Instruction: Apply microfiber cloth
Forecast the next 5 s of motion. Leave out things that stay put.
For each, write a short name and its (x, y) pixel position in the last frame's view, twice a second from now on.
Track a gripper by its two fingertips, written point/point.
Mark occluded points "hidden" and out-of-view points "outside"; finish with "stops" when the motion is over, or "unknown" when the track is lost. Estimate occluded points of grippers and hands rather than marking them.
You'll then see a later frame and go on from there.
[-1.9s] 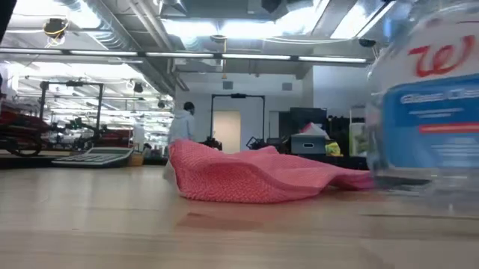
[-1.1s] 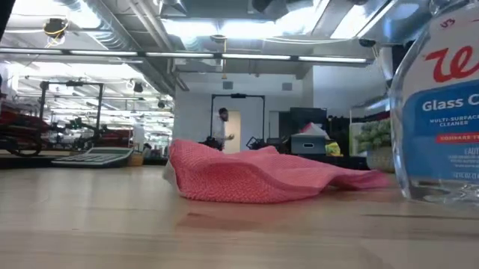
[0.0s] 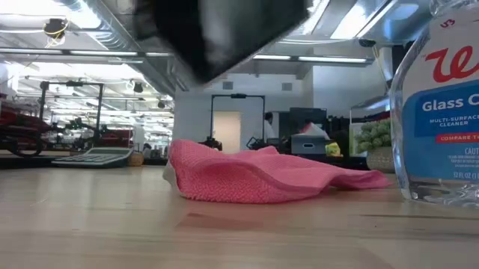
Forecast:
pink microfiber cloth: (263, 176) (261, 176) (259, 177) (258, 177) (258, 177) (258, 177) (258, 177) (258, 177) (258, 178) (255, 181) (181, 166)
black smartphone in clear case: (228, 22) (160, 76) (91, 130) (64, 156) (64, 174) (64, 193) stops
left gripper: (168, 19)/(153, 34) (112, 79)/(110, 83) (56, 140)/(66, 133) (22, 157)/(49, 149) (19, 133)/(56, 132) (26, 121)/(56, 123) (12, 151)/(31, 149) (4, 170)/(19, 165) (6, 171)/(24, 166) outside outside
right gripper: outside outside outside outside outside outside outside (206, 100)/(218, 113) (205, 154)/(218, 159) (213, 163)/(223, 169) (151, 113)/(157, 118)

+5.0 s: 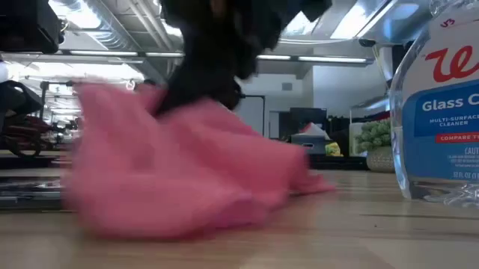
pink microfiber cloth: (181, 166) (136, 173) (127, 182) (112, 183) (180, 194) (123, 188) (110, 184) (125, 181) (140, 179) (109, 175) (77, 176)
black smartphone in clear case: (62, 194) (70, 194) hidden (97, 196) hidden hidden hidden hidden hidden hidden (82, 193)
right gripper: (151, 113)/(157, 118) (106, 131)/(113, 137) (107, 147)/(115, 152) (65, 146)/(73, 152) (147, 153)/(154, 159) (121, 147)/(129, 153) (121, 141)/(129, 147) (138, 135)/(146, 141) (156, 129)/(163, 135) (116, 141)/(124, 146) (88, 160)/(95, 166)

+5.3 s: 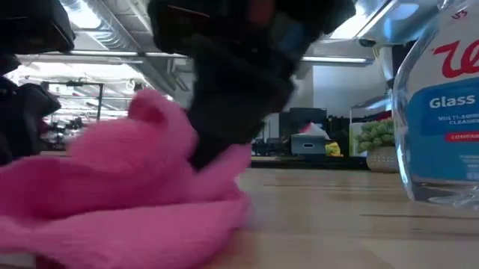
pink microfiber cloth: (129, 191) (91, 182) (147, 200) (144, 177) (156, 171) (178, 172) (168, 123) (109, 164) (162, 197) (145, 186) (165, 182)
black smartphone in clear case: hidden (82, 193) hidden hidden hidden (41, 197) (64, 194) (64, 197) hidden (67, 197) hidden
glass cleaner spray bottle: (451, 102) (455, 102) (455, 102) (457, 103) (462, 104) (467, 105) stops
left gripper: (7, 181)/(28, 173) (6, 181)/(27, 173) (6, 181)/(26, 173) outside outside (0, 187)/(6, 178) outside (49, 176)/(64, 170) (77, 173)/(91, 167) (84, 172)/(97, 166) (84, 172)/(97, 166)
right gripper: (187, 164)/(195, 170) (89, 148)/(96, 154) (140, 156)/(147, 162) (159, 119)/(168, 126) (154, 134)/(163, 140) (148, 165)/(156, 170) (139, 61)/(147, 66) (49, 120)/(56, 126) (80, 164)/(88, 169) (95, 161)/(103, 166) (142, 162)/(151, 169)

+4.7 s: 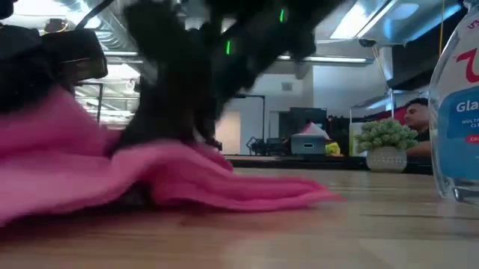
pink microfiber cloth: (120, 170) (195, 191) (196, 195) (198, 200) (120, 168) (75, 173) (89, 208) (102, 201) (115, 193) (144, 185) (139, 167)
right gripper: (103, 153)/(111, 158) (168, 168)/(177, 176) (176, 167)/(186, 175) (184, 167)/(195, 174) (81, 105)/(90, 111) (6, 112)/(13, 118) (2, 173)/(9, 179) (10, 161)/(17, 167) (18, 148)/(26, 154) (40, 128)/(48, 134) (48, 85)/(57, 91)

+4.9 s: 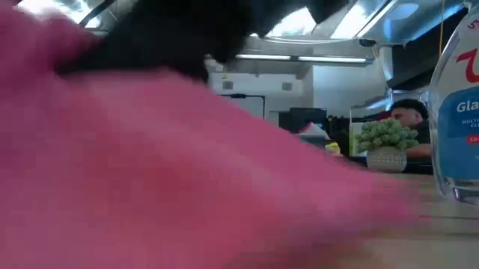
pink microfiber cloth: (150, 164) (97, 179) (160, 204) (136, 178) (154, 198) (142, 190) (162, 180) (249, 185) (296, 181) (249, 188) (213, 194)
black smartphone in clear case: hidden (67, 197) hidden (64, 197) hidden hidden (69, 196) (62, 195) (58, 193) (52, 194) (49, 194)
left gripper: (84, 172)/(97, 166) (84, 172)/(97, 166) (84, 172)/(97, 166) (84, 172)/(97, 166) (84, 172)/(97, 166) (84, 172)/(97, 166) (85, 171)/(98, 166) (88, 170)/(99, 166) (88, 142)/(97, 137) (35, 137)/(45, 130) outside
right gripper: (54, 70)/(62, 76) (26, 143)/(34, 149) (47, 150)/(56, 156) (88, 139)/(96, 145) (59, 151)/(68, 157) (86, 153)/(95, 159) (152, 151)/(161, 156) (248, 148)/(258, 151) (295, 149)/(304, 151) (251, 126)/(259, 129) (323, 145)/(347, 155)

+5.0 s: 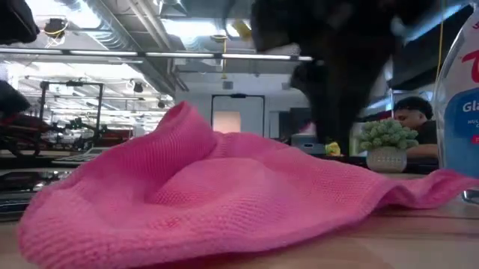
pink microfiber cloth: (213, 194) (213, 194) (223, 191) (240, 183) (254, 177) stops
black smartphone in clear case: (49, 194) (49, 194) (56, 189) (91, 184) (131, 178) hidden hidden hidden hidden hidden hidden
left gripper: outside (0, 183)/(6, 176) (49, 169)/(86, 164) (22, 160)/(48, 158) (0, 153)/(18, 153) (0, 153)/(20, 153) (0, 138)/(19, 135) (42, 110)/(58, 106) (95, 80)/(106, 75) (136, 59)/(144, 54) (132, 73)/(139, 68)
right gripper: (323, 145)/(347, 155) (105, 98)/(129, 113) (103, 149)/(123, 161) (129, 161)/(149, 169) (155, 171)/(174, 174) (171, 167)/(189, 170) (183, 130)/(197, 136) (238, 96)/(250, 102) (305, 65)/(314, 71) (363, 40)/(369, 45) (382, 38)/(386, 43)

